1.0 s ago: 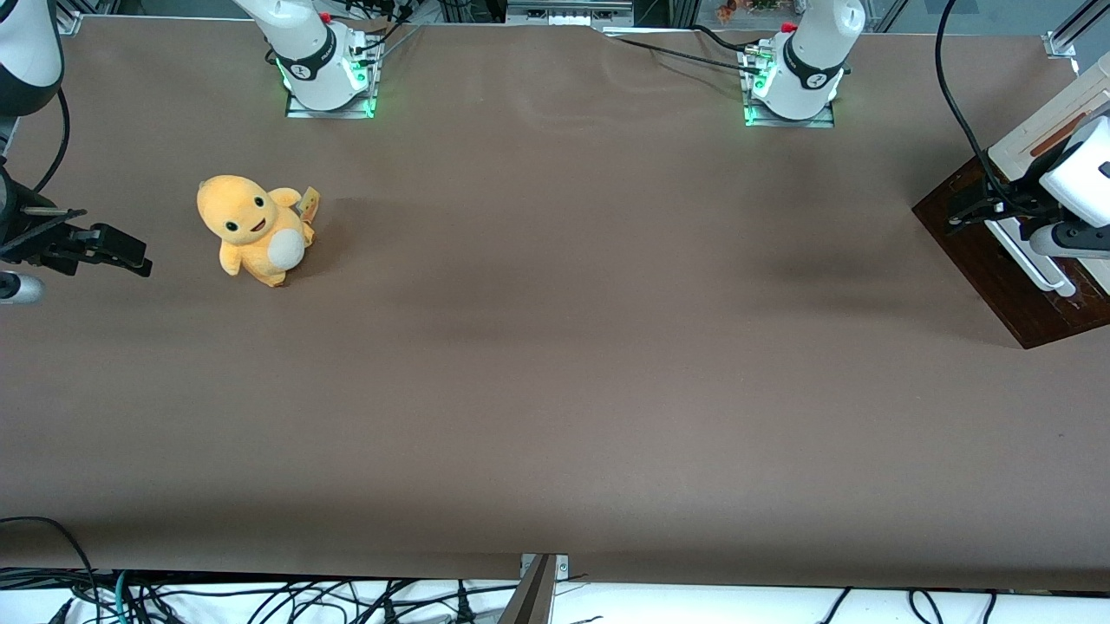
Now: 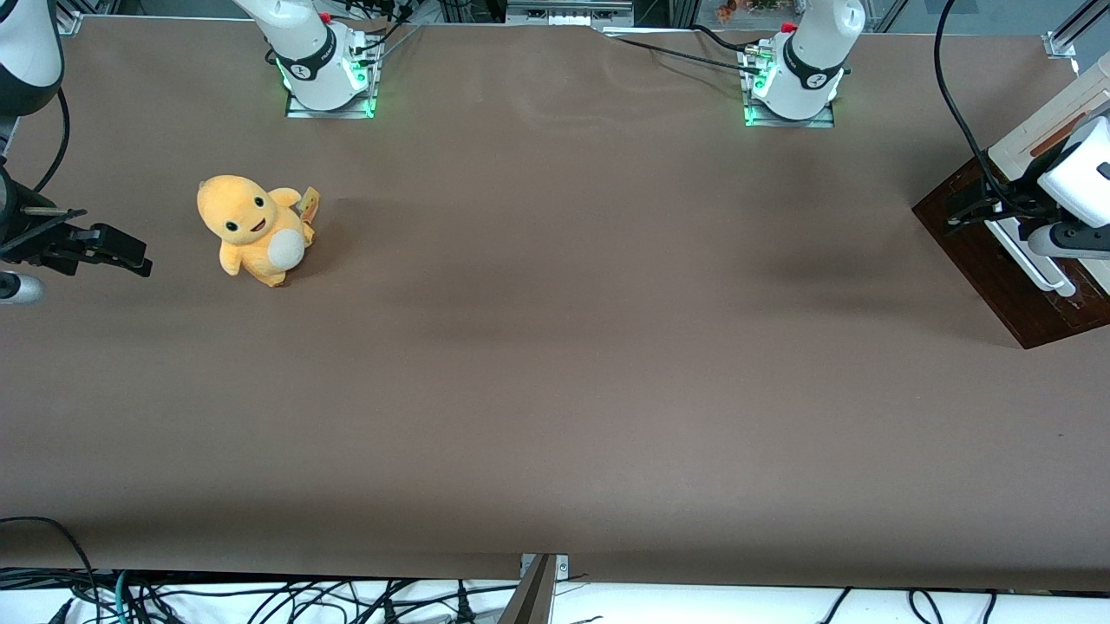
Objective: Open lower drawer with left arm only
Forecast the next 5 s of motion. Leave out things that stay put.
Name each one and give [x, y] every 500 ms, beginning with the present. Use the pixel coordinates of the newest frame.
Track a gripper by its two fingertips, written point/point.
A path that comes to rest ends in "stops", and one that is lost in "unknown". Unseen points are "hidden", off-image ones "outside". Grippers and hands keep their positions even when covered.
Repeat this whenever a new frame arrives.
dark wooden lower drawer with white handle: [1065, 234] [1065, 234] [1065, 234] [1065, 234] [1065, 234] [1065, 234] [1065, 234] [1065, 234] [1061, 235] [1055, 237] [1039, 243]
gripper: [946, 226]/[1017, 231] [945, 226]/[1017, 231] [944, 227]/[1015, 231] [939, 231]/[1009, 236] [915, 259]/[978, 252] [941, 270]/[1004, 259] [969, 267]/[1031, 261] [989, 265]/[1040, 261] [1017, 261]/[1035, 260] [1005, 265]/[1022, 264] [986, 270]/[1002, 270]

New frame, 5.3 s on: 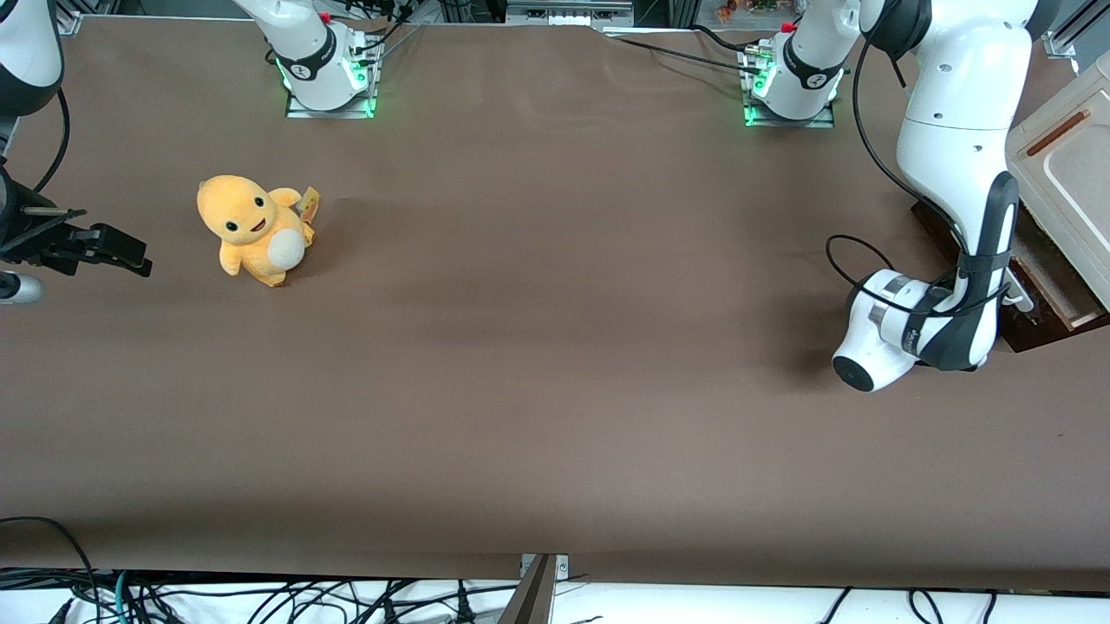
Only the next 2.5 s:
gripper: [979, 273]/[996, 272] [968, 278]/[985, 277] [942, 285]/[986, 283] [900, 311]/[959, 293] [918, 338]/[973, 315] [981, 321]/[1045, 313]

